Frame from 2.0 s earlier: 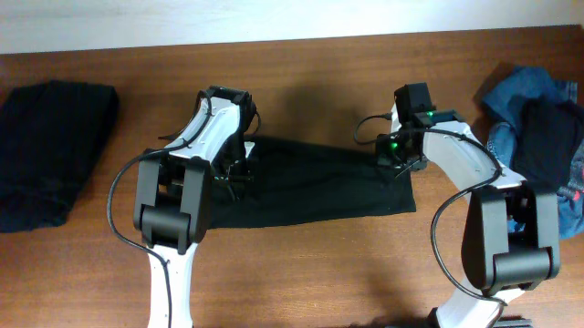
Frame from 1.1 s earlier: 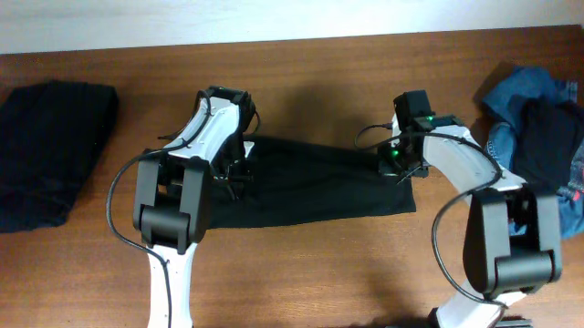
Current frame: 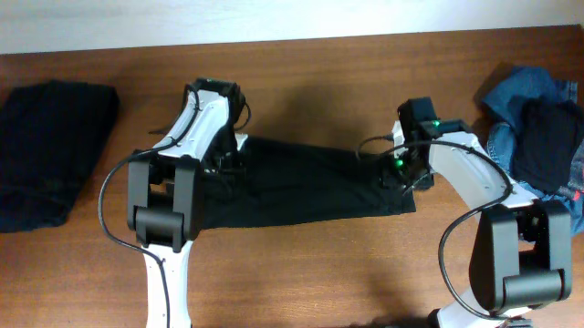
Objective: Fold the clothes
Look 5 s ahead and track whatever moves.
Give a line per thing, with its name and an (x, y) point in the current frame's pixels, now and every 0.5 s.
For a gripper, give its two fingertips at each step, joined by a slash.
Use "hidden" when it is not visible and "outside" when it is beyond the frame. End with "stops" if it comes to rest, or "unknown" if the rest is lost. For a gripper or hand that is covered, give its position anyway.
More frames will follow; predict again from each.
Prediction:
robot's left gripper: (234, 192)/(234, 192) (234, 176)/(234, 176) (234, 172)/(237, 172) (232, 179)/(235, 179) (228, 188)/(231, 188) (214, 198)/(214, 198) (221, 176)/(221, 176) (208, 154)/(222, 153) (184, 158)/(214, 154) (168, 164)/(198, 156) (173, 179)/(203, 171)
robot's right gripper: (381, 186)/(402, 187) (376, 170)/(391, 170) (348, 168)/(360, 163) (344, 181)/(349, 179) (360, 190)/(362, 189) (391, 187)/(392, 187) (398, 178)/(399, 178) (396, 176)/(418, 177) (402, 165)/(433, 168) (393, 176)/(425, 178) (392, 175)/(424, 178)

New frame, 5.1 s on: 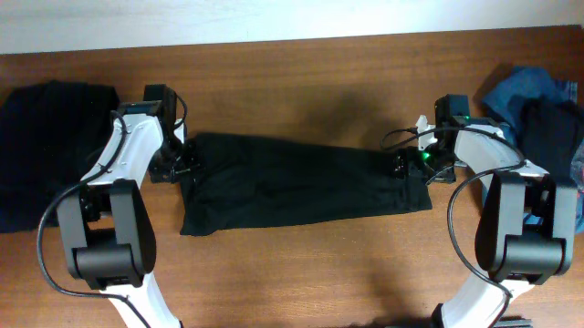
black trousers: (294, 182) (294, 182) (294, 182) (291, 182) (314, 178) (328, 175) (317, 176) (292, 180) (290, 180) (287, 180) (285, 180)
robot's left gripper: (173, 179)/(204, 172) (171, 189)/(211, 179) (175, 189)/(214, 178) (178, 177)/(216, 166) (175, 160)/(213, 148) (154, 164)/(193, 149) (137, 171)/(174, 152) (137, 172)/(174, 153) (137, 173)/(174, 154) (137, 173)/(174, 154) (165, 154)/(177, 147)
robot's right gripper: (392, 175)/(424, 177) (391, 173)/(423, 175) (381, 172)/(406, 175) (384, 177)/(389, 177) (404, 176)/(405, 177) (429, 146)/(430, 146) (383, 129)/(384, 129) (299, 144)/(300, 144) (266, 158)/(268, 158) (252, 168)/(281, 155) (282, 155)/(314, 145)

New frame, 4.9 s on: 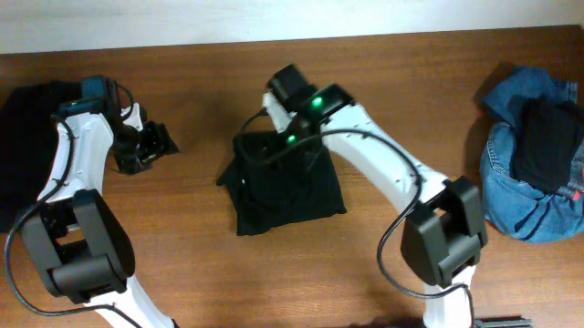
robot's left gripper: (154, 165)/(178, 150) (237, 144)/(237, 144) (263, 158)/(267, 158) (262, 163)/(270, 163) (250, 148)/(266, 147) (257, 196)/(281, 197) (260, 184)/(286, 187) (262, 177)/(287, 195) (281, 182)/(299, 215) (276, 184)/(292, 221) (284, 191)/(298, 230)
robot's right gripper: (265, 164)/(295, 151) (355, 137)/(396, 138) (401, 133)/(443, 138) stops

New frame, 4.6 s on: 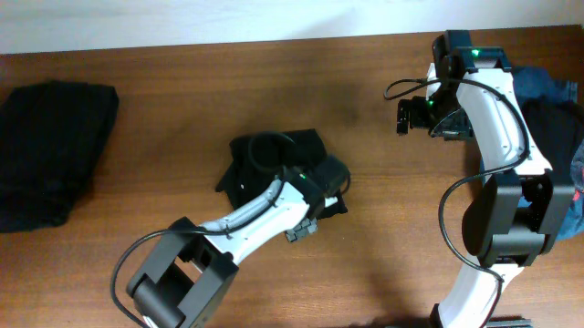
black trousers: (283, 182) (283, 182) (283, 182) (281, 180) (280, 177) (279, 175) (278, 174) (262, 171) (219, 159) (167, 143) (130, 128)
robot's left gripper: (277, 188)/(293, 225) (284, 187)/(299, 225) (276, 176)/(292, 213) (277, 171)/(291, 208) (280, 168)/(292, 206) (285, 177)/(292, 196) (287, 185)/(287, 186) (279, 183)/(281, 187) (242, 157)/(245, 161) (171, 131)/(176, 134) (111, 106)/(117, 107)

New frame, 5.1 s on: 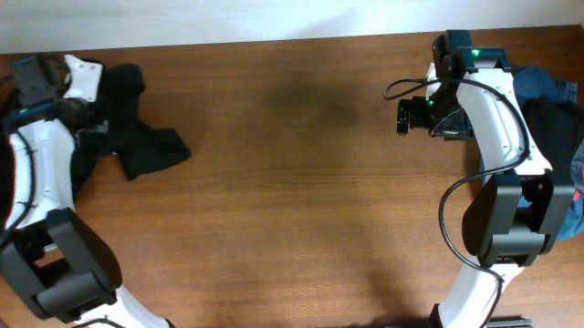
black trousers: (123, 125) (97, 129) (70, 134) (44, 138) (47, 144) stops
robot's left gripper: (100, 106)/(107, 107) (51, 106)/(58, 106) (12, 130)/(18, 128) outside outside outside outside (10, 124)/(10, 124) (39, 183)/(39, 183) (22, 163)/(22, 163) outside

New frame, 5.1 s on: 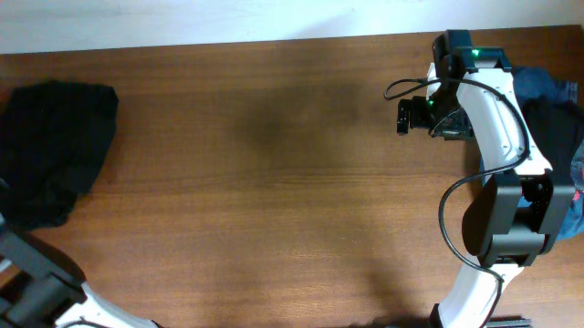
robot's left gripper: outside (10, 162)/(10, 162) (19, 87)/(51, 52) (36, 84)/(69, 51) stops
robot's right gripper: (401, 132)/(444, 137) (401, 132)/(444, 137) (401, 132)/(444, 137) (401, 132)/(444, 137) (401, 132)/(444, 137) (401, 122)/(446, 126) (383, 149)/(442, 128) (452, 254)/(512, 227) (411, 190)/(463, 178) (402, 193)/(450, 186) (400, 199)/(445, 194)

